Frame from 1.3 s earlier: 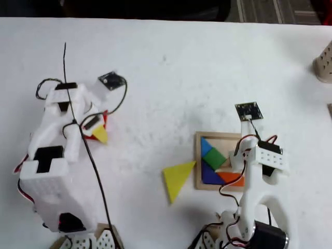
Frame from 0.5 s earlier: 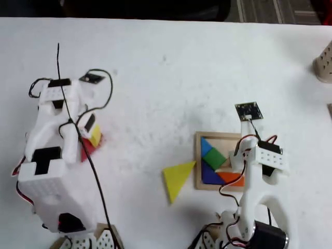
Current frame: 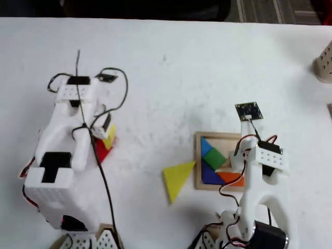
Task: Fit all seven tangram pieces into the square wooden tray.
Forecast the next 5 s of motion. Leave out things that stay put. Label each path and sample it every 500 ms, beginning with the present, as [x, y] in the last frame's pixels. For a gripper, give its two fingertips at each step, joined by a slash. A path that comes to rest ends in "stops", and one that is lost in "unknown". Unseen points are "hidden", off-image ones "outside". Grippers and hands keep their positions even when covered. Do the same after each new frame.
red triangle: [102, 143] [105, 144] [108, 145] [111, 146] [110, 146] [109, 146] [110, 143] [110, 141] [110, 140] [111, 139] [120, 138]
left gripper: [107, 148]/[94, 133] [116, 146]/[97, 137] [124, 144]/[100, 141] [133, 142]/[103, 145] [128, 143]/[102, 145] [122, 144]/[101, 145] [123, 136]/[100, 141] [123, 130]/[98, 138] [125, 132]/[99, 137] [127, 134]/[101, 135] [137, 136]/[112, 133]

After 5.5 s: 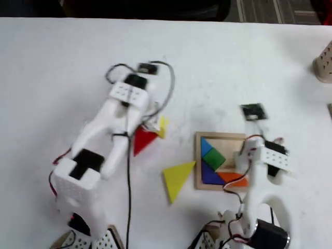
red triangle: [143, 136] [178, 146] [212, 155] [223, 160] [226, 161] [226, 161] [226, 161] [226, 160] [227, 159] [229, 154] [231, 147]
left gripper: [161, 137]/[136, 130] [197, 149]/[172, 140] [234, 161]/[209, 149] [230, 166]/[206, 154] [184, 143]/[150, 142] [133, 143]/[109, 147] [117, 147]/[100, 150] [111, 149]/[96, 150] stops
right gripper: [240, 168]/[250, 167] outside outside outside [292, 202]/[300, 205] [258, 174]/[267, 175] [232, 166]/[242, 164] [214, 165]/[225, 161] [213, 170]/[224, 165] [213, 164]/[223, 159] [224, 149]/[234, 145]

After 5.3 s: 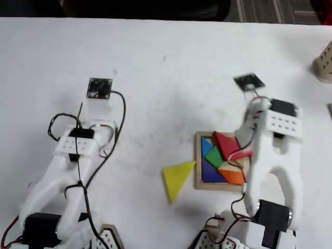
red triangle: [231, 147] [231, 146] [230, 143] [229, 143] [229, 143] [229, 143] [230, 143] [230, 143] [229, 143] [229, 142] [224, 137]
left gripper: [111, 149]/[96, 150] [111, 149]/[96, 150] [111, 149]/[96, 150] [111, 149]/[96, 150] [111, 148]/[96, 150] [108, 148]/[94, 150] [96, 148]/[81, 151] [83, 148]/[69, 153] stops
right gripper: [242, 146]/[252, 144] [248, 156]/[257, 156] [251, 138]/[259, 138] [253, 122]/[261, 122] [250, 130]/[259, 130] [248, 138]/[257, 139] [251, 150]/[259, 151] [254, 162]/[262, 164] [242, 153]/[251, 153] [240, 148]/[248, 148] [230, 148]/[239, 147]

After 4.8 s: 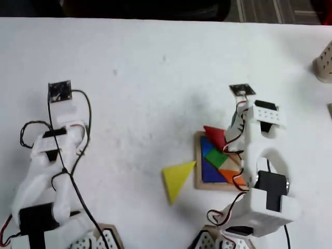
small natural wood triangle: [239, 160] [239, 161] [239, 163] [239, 165] [239, 166] [239, 167] [236, 167] [234, 167] [231, 167] [228, 168] [228, 168]
right gripper: [230, 148]/[239, 147] [230, 149]/[240, 148] [233, 154]/[242, 153] [232, 162]/[241, 159] [240, 162]/[250, 160] [249, 160]/[258, 159] [246, 162]/[255, 161] [243, 165]/[251, 164] [239, 159]/[248, 158] [234, 149]/[244, 148] [218, 126]/[228, 125]

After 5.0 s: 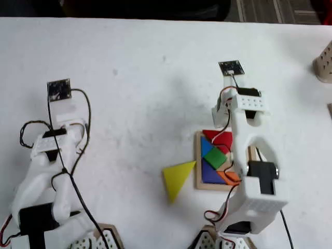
yellow triangle: [177, 178] [177, 178] [177, 178] [176, 180] [166, 168] [163, 165] hidden hidden [157, 144] [157, 144] hidden
right gripper: [218, 126]/[228, 125] [214, 134]/[223, 132] [205, 151]/[215, 147] [187, 188]/[194, 180] [173, 176]/[180, 168] [169, 178]/[176, 169] [158, 174]/[165, 164] [142, 161]/[150, 152] [143, 146]/[152, 138] [146, 141]/[156, 134] [139, 152]/[162, 137]

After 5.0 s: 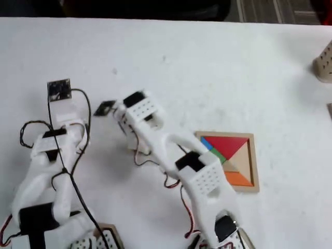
yellow triangle: hidden [164, 147] [207, 150] [236, 157] [241, 165] [240, 166] [234, 165] [230, 164] stops
left gripper: [83, 147]/[69, 151] [83, 147]/[69, 151] [83, 147]/[69, 151] [83, 147]/[69, 151] [83, 147]/[69, 151] [83, 147]/[69, 151] [83, 147]/[69, 151] [83, 147]/[69, 151] [115, 153]/[101, 153] [168, 185]/[158, 175] [197, 189]/[189, 178]
right gripper: [139, 152]/[162, 137] [147, 150]/[163, 137] [191, 144]/[209, 138] [224, 148]/[241, 146] [234, 160]/[250, 158] [232, 164]/[248, 161] [224, 166]/[244, 161] [237, 163]/[258, 162] [278, 175]/[296, 181] [309, 220]/[319, 231] outside

